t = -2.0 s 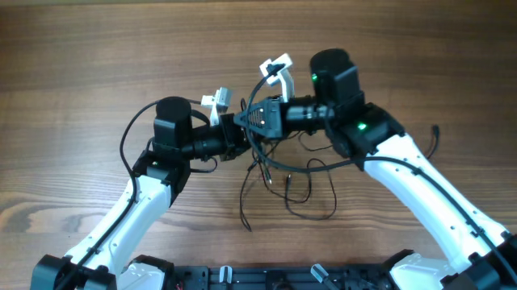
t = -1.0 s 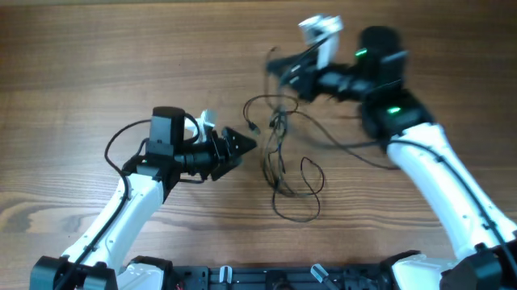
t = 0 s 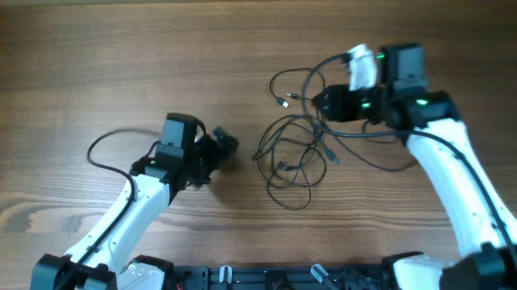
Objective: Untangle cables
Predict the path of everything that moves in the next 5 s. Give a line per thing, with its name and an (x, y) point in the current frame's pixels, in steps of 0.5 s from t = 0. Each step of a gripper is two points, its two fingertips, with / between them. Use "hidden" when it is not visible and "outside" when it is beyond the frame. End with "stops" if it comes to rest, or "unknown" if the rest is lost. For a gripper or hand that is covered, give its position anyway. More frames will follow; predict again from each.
thick black cable: (368, 147) (358, 147) (345, 112) (351, 110) (357, 116) (351, 113) (350, 117) (362, 123) (373, 129) (354, 129) (343, 129)
robot's left gripper: (214, 165)/(238, 142) (168, 176)/(179, 140) (164, 190)/(175, 154) (166, 190)/(178, 154) stops
robot's right gripper: (313, 101)/(329, 100) (239, 151)/(260, 148) (234, 84)/(234, 84) (421, 90)/(421, 91) (357, 86)/(360, 86) (348, 111)/(372, 106) (352, 115)/(353, 115) outside (445, 106)/(446, 107) (341, 96)/(341, 96) (323, 96)/(330, 103)

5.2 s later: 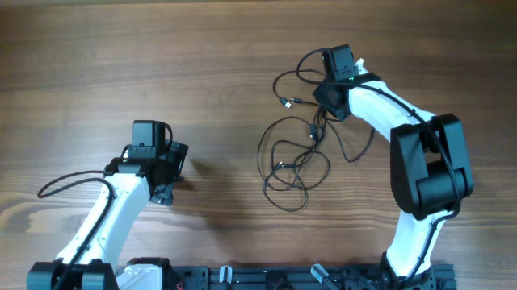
thick black cable: (343, 129) (360, 115) (435, 95) (446, 109) (435, 113) (435, 138) (436, 164) (410, 168) (378, 166) (365, 165) (364, 165)
robot's right gripper: (327, 98)/(331, 101) (346, 63)/(346, 63) (500, 62)/(500, 62) (514, 82)/(515, 82) (472, 89)/(472, 89) (448, 69)/(449, 69) (458, 107)/(458, 107) (414, 112)/(430, 124) (354, 105)/(391, 126) (352, 126)/(353, 161) (364, 127)/(363, 160)

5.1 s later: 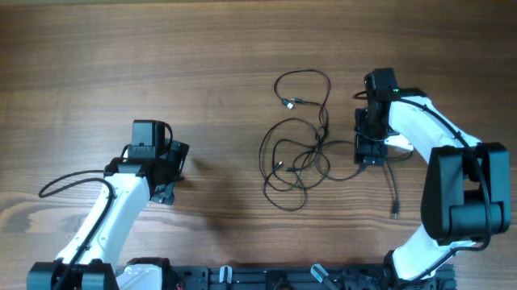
thick black cable: (364, 165) (362, 168) (405, 142) (448, 117) (321, 135) (194, 153) (196, 151) (191, 147) (109, 131) (50, 103) (40, 71)
robot's left gripper: (170, 190)/(181, 153) (170, 190)/(181, 153) (170, 189)/(181, 153) (170, 187)/(181, 151) (123, 158)/(140, 122) (117, 153)/(134, 118) (174, 162)/(202, 141) (187, 130)/(189, 129) (23, 75)/(23, 75) outside outside
robot's right gripper: (360, 130)/(360, 162) (362, 150)/(362, 150) (437, 116)/(437, 116) (466, 46)/(466, 47) (266, 53)/(267, 53) (200, 107)/(234, 99) (300, 72)/(343, 76) (300, 74)/(343, 78) (302, 80)/(345, 85) (300, 76)/(343, 83) (299, 72)/(341, 79)

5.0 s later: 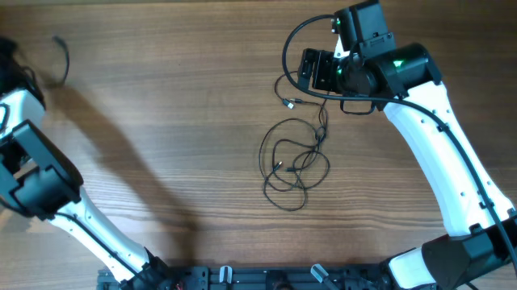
thick black cable: (40, 71) (40, 77) (39, 78) stops
thin black cable with silver USB plug: (301, 141) (301, 141) (301, 141) (301, 141) (296, 140) (288, 138) (280, 136) (279, 135) (277, 135) (245, 134) (212, 137)
thin black cable: (292, 146) (292, 146) (292, 146) (292, 146) (287, 144) (279, 142) (271, 139) (269, 139) (264, 136) (214, 93) (182, 70)
robot's left gripper: outside (29, 79)/(48, 48) (112, 44)/(146, 17) (227, 113)/(261, 116) (245, 138)/(272, 143) (257, 165)/(257, 165) (220, 119)/(251, 120) (226, 137)/(244, 137) (220, 149)/(220, 149) (207, 47)/(207, 47) (121, 18)/(121, 17)
robot's right gripper: (299, 72)/(341, 79) (294, 78)/(336, 84) (332, 90)/(381, 98) (404, 110)/(458, 134) (405, 111)/(460, 135) (400, 101)/(453, 125) (347, 91)/(394, 111) (346, 94)/(393, 113) (344, 96)/(391, 115) (325, 97)/(370, 111) (261, 101)/(296, 91)

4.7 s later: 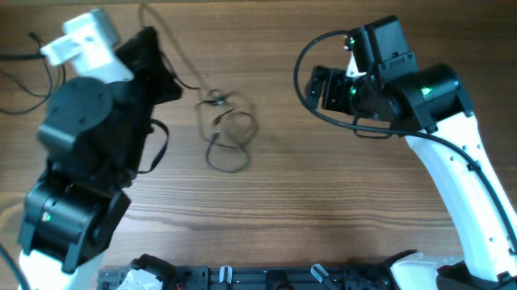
thin black cable with silver USB plug: (229, 133) (202, 140) (175, 146) (166, 149) (239, 149) (324, 150) (309, 150) (279, 151) (259, 162) (257, 188) (266, 201)
thin black cable: (190, 72) (176, 69) (163, 66) (171, 64) (185, 83) (305, 85) (331, 93) (293, 106) (267, 122) (265, 130) (278, 128)
robot's left gripper: (149, 29)/(149, 29) (115, 12)/(115, 12) (106, 10)/(106, 9) (161, 15)/(161, 15) (69, 56)/(69, 56) (62, 81)/(62, 81) (130, 80)/(137, 67) (174, 99)/(199, 70) (156, 109)/(182, 76) (138, 118)/(162, 83) (160, 115)/(189, 84)
robot's right gripper: (303, 89)/(347, 97) (232, 127)/(257, 109) (168, 158)/(184, 129) (161, 113)/(183, 100) (256, 132)/(256, 132) (398, 100)/(399, 100) (331, 108)/(332, 108) (310, 116)/(310, 116) (254, 130)/(254, 130) (272, 118)/(286, 113) (329, 101)/(369, 110)

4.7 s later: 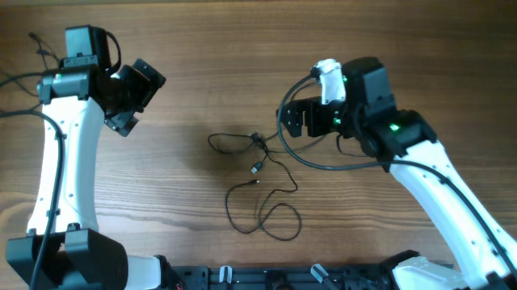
thin black cable with silver USB plug: (265, 201) (267, 201) (270, 201) (271, 201) (270, 206) (339, 193) (333, 180) (263, 177) (265, 177) (261, 172) (239, 146)
thin black cable: (275, 130) (280, 127) (285, 124) (285, 123) (282, 133) (359, 123) (402, 111) (389, 109) stops
robot's left gripper: (138, 118)/(163, 83) (177, 119)/(210, 93) (229, 149)/(250, 131) (224, 131)/(224, 131) (232, 134)/(232, 134) (153, 116)/(153, 116) (151, 127)/(154, 118) (145, 148)/(158, 117) (220, 130)/(256, 131) (259, 144)/(287, 163) (247, 146)/(247, 147)
robot's right gripper: (278, 113)/(311, 106) (342, 102)/(382, 116) (330, 111)/(369, 124) (287, 172)/(315, 165) (275, 181)/(280, 179) (359, 142)/(359, 142) (309, 123)/(309, 123) (313, 131)/(350, 137) (328, 130)/(364, 143) (360, 130)/(393, 150) (358, 131)/(390, 152)

